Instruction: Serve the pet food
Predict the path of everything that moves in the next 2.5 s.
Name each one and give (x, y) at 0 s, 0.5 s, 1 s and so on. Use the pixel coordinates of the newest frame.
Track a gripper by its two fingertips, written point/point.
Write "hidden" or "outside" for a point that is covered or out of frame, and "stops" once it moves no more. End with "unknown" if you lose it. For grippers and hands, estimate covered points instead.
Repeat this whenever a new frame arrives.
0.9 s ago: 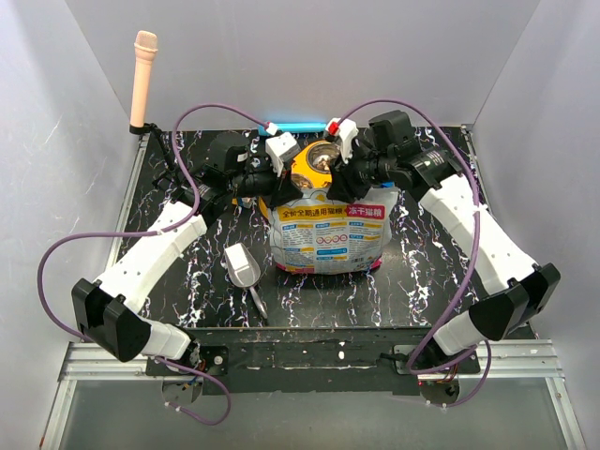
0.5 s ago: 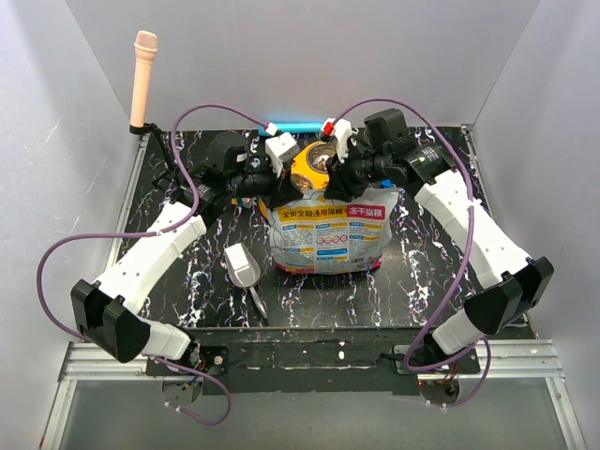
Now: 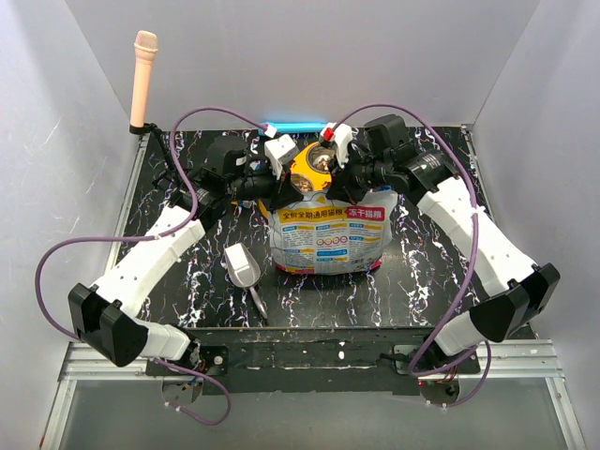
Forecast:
robot's left gripper: (300, 193)/(301, 195) (300, 195)/(301, 196) (297, 191)/(300, 195) (293, 174)/(302, 186) (293, 167)/(302, 179) (261, 136)/(293, 150)
robot's right gripper: (330, 193)/(330, 193) (346, 193)/(346, 193) (349, 198)/(361, 186) (344, 204)/(359, 187) (343, 214)/(359, 194) (363, 181)/(392, 166)

